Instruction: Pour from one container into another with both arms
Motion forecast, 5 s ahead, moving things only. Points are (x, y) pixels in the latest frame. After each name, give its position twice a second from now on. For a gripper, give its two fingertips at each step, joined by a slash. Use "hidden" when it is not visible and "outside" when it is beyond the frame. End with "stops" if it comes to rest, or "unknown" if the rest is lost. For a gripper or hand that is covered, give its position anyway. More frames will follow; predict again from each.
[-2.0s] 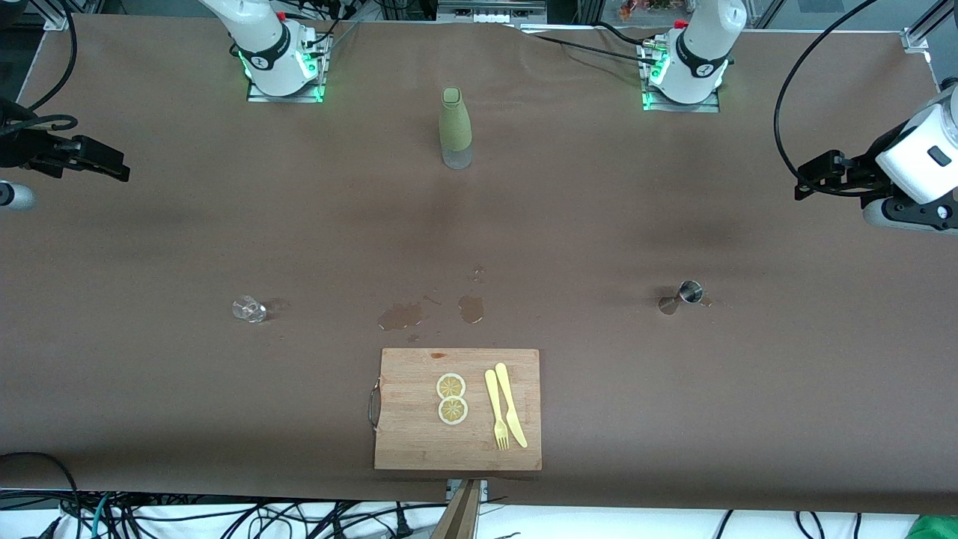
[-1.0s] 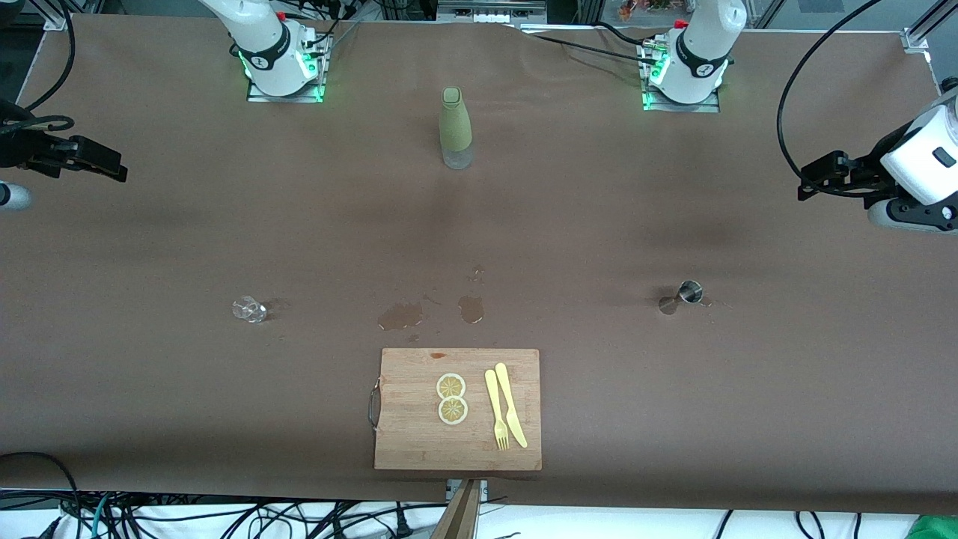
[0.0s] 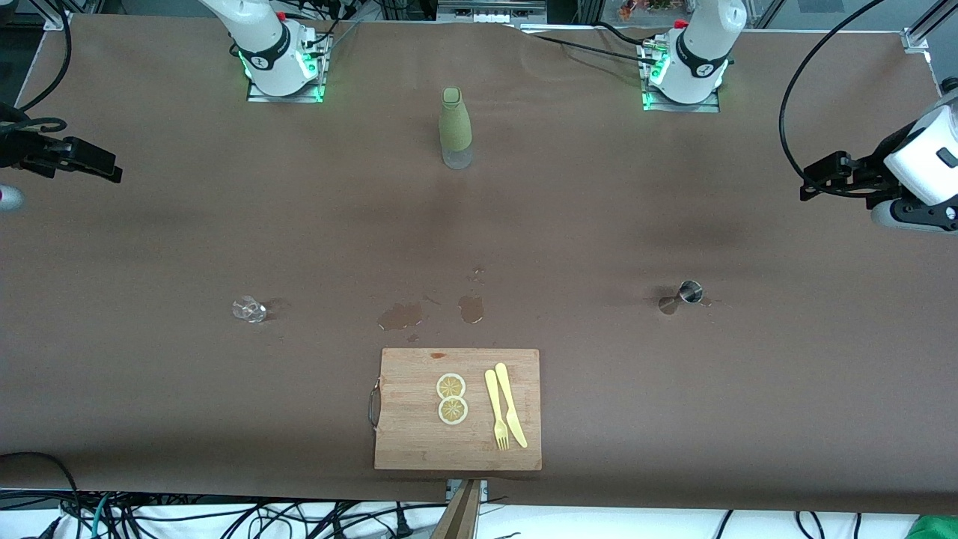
robot's left gripper: (804, 194)/(865, 201) (804, 194)/(865, 201) (804, 194)/(865, 201) (804, 194)/(865, 201) (804, 194)/(865, 201) (811, 207)/(871, 214) (811, 209)/(871, 217) stops

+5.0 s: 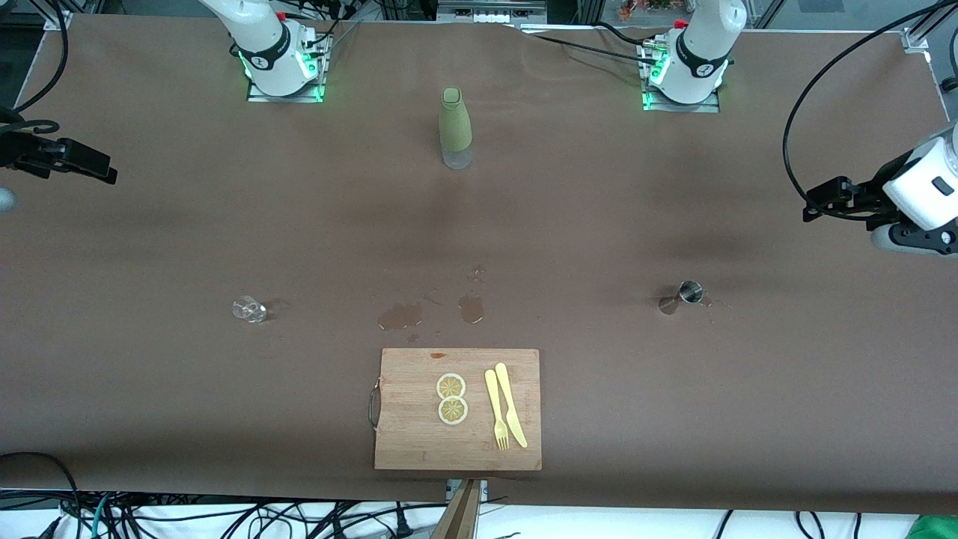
robot's left gripper: (807, 215)/(865, 223) (801, 234)/(856, 241) (784, 248)/(830, 266) (771, 253)/(801, 282) (747, 266)/(762, 303) (714, 271)/(724, 310) (687, 274)/(696, 312) (667, 280)/(675, 316) (666, 286)/(672, 314) (668, 298)/(670, 308) (673, 303)/(675, 312)
robot's right gripper: (50, 172)/(111, 178) (50, 173)/(110, 178) (44, 190)/(104, 196) (91, 227)/(145, 232) (115, 282)/(166, 268) (161, 327)/(189, 294) (200, 340)/(215, 299) (226, 337)/(235, 297) (232, 329)/(239, 289) (251, 326)/(257, 288) (259, 328)/(266, 289)

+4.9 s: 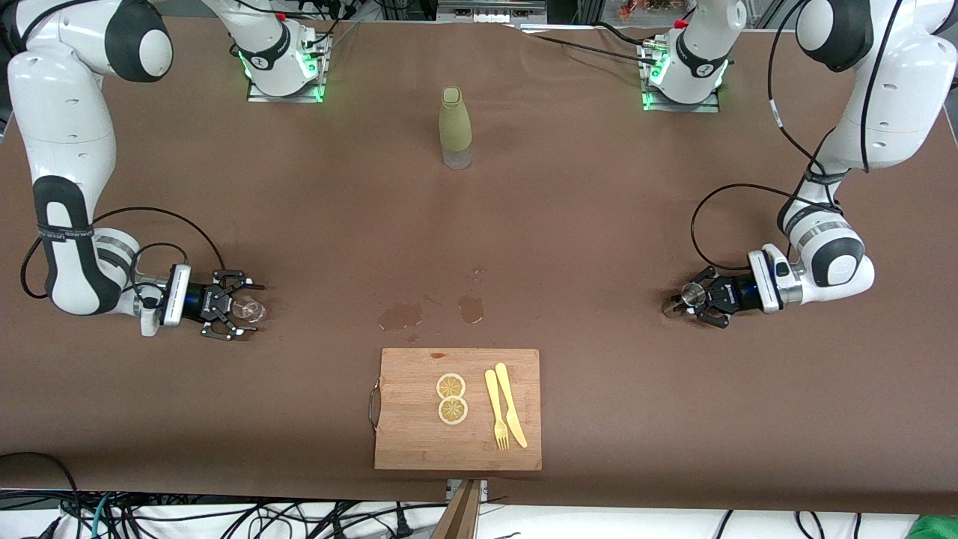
small clear glass: (250, 310) (253, 309) (256, 310) (264, 320) (294, 334) (326, 340) (346, 339) (358, 335) (366, 331) (373, 327) (377, 323)
metal jigger: (684, 299) (676, 302) (630, 306) (554, 295) (496, 296) (455, 303) (428, 311) (411, 319) stops
robot's left gripper: (671, 302)/(673, 310) (674, 306)/(676, 315) (620, 307)/(621, 316) (553, 297)/(553, 306) (490, 289)/(491, 298) (451, 301)/(452, 311) (427, 308)/(429, 317) (414, 313)/(417, 322) stops
robot's right gripper: (258, 327)/(265, 289) (270, 329)/(276, 293) (279, 323)/(282, 302) (288, 325)/(290, 316) (325, 342)/(326, 333) (351, 343)/(351, 334) (375, 338)/(375, 328) (380, 335)/(381, 325) (386, 330)/(386, 320) (388, 328)/(388, 318) (392, 324)/(392, 315)

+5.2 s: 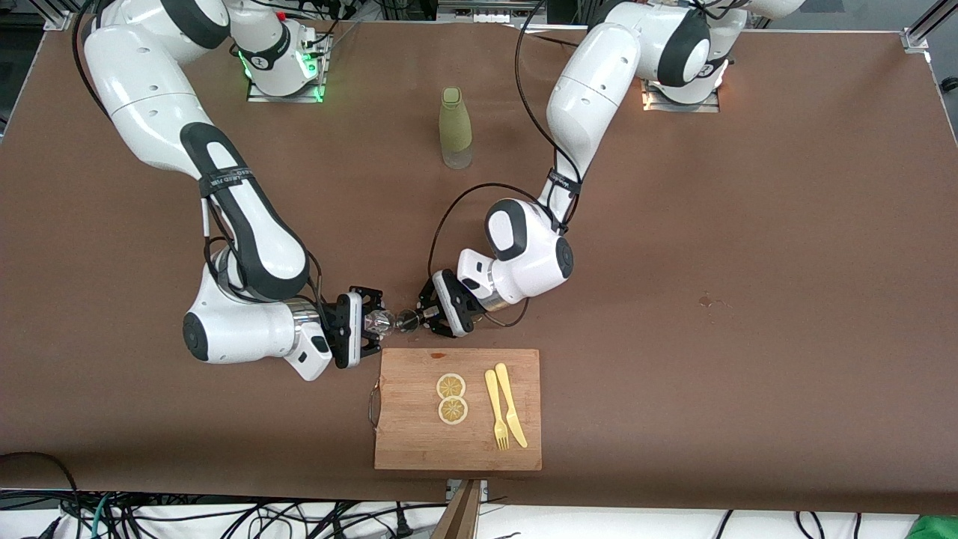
small clear glass: (379, 322) (382, 320) (385, 317) (388, 315) (390, 314) (391, 313) (387, 315) (368, 322) (342, 325) (315, 322) (287, 317)
metal jigger: (406, 320) (407, 322) (407, 322) (407, 322) (407, 322) (408, 323) (409, 324) (413, 327) (471, 330) (564, 323) (646, 293)
robot's left gripper: (411, 315)/(414, 323) (411, 316)/(415, 324) (411, 316)/(415, 324) (411, 316)/(415, 324) (412, 316)/(415, 325) (412, 317)/(416, 326) (413, 319)/(417, 327) (410, 320)/(413, 329) (463, 339)/(463, 350) (550, 311)/(547, 321) (642, 285)/(639, 293)
robot's right gripper: (393, 323)/(393, 314) (394, 321)/(394, 311) (396, 319)/(396, 309) (395, 317)/(395, 308) (393, 315)/(393, 306) (394, 315)/(394, 305) (397, 316)/(396, 306) (384, 326)/(383, 315) (366, 328)/(364, 318) (336, 327)/(334, 317) (308, 326)/(308, 317)

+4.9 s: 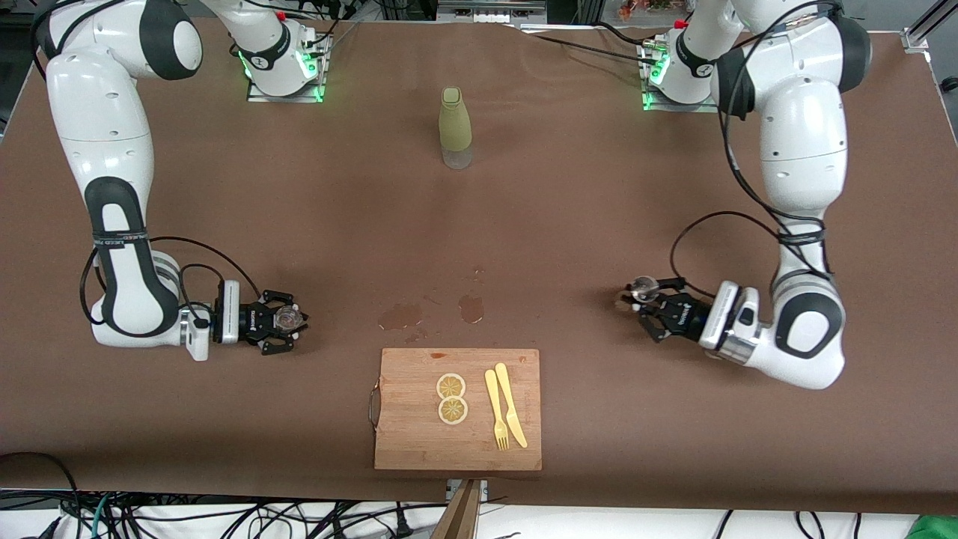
small clear glass: (289, 319) (279, 312) (273, 311) stops
metal jigger: (638, 293) (677, 291) (674, 330) (671, 344) (660, 316) (653, 290) stops
robot's left gripper: (626, 287)/(622, 296) (665, 286)/(662, 294) (659, 329)/(659, 338) (658, 347)/(659, 356) (643, 309)/(641, 318) (642, 277)/(638, 285) (643, 277)/(639, 284) (643, 281)/(639, 290) (649, 273)/(638, 301) (694, 283)/(679, 318) (768, 286)/(759, 327)
robot's right gripper: (312, 326)/(312, 317) (304, 319)/(304, 309) (300, 321)/(301, 304) (272, 333)/(275, 295) (229, 337)/(235, 297) (192, 347)/(200, 303) (170, 334)/(185, 294) (145, 300)/(177, 274) (143, 241)/(193, 232) (102, 181)/(157, 180) (33, 169)/(99, 172)

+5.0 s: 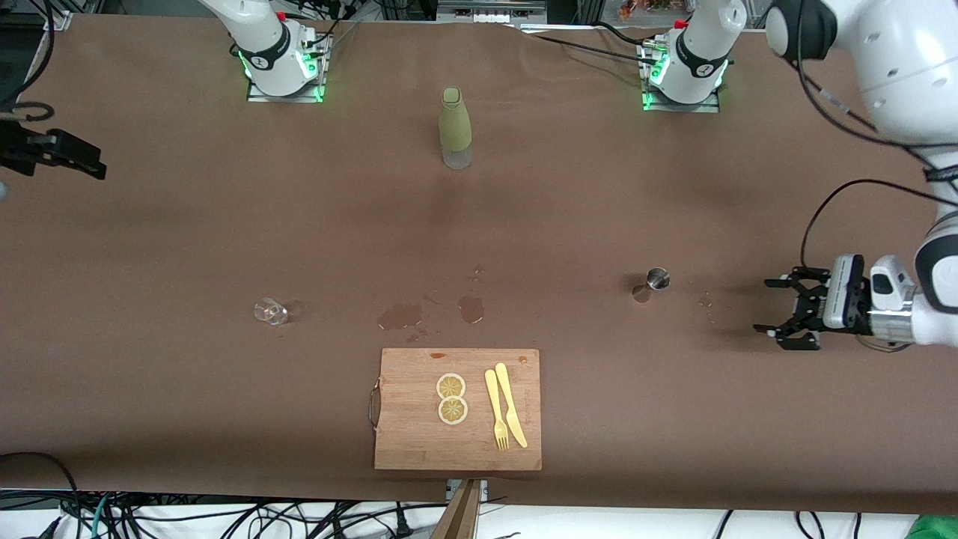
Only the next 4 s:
robot's left gripper: (763, 286)/(753, 327) (824, 250)/(827, 302) (847, 201)/(882, 253) (832, 158)/(883, 197) (781, 147)/(838, 168) (775, 164)/(837, 178) (805, 185)/(865, 199) (794, 187)/(854, 194) (796, 186)/(857, 192)

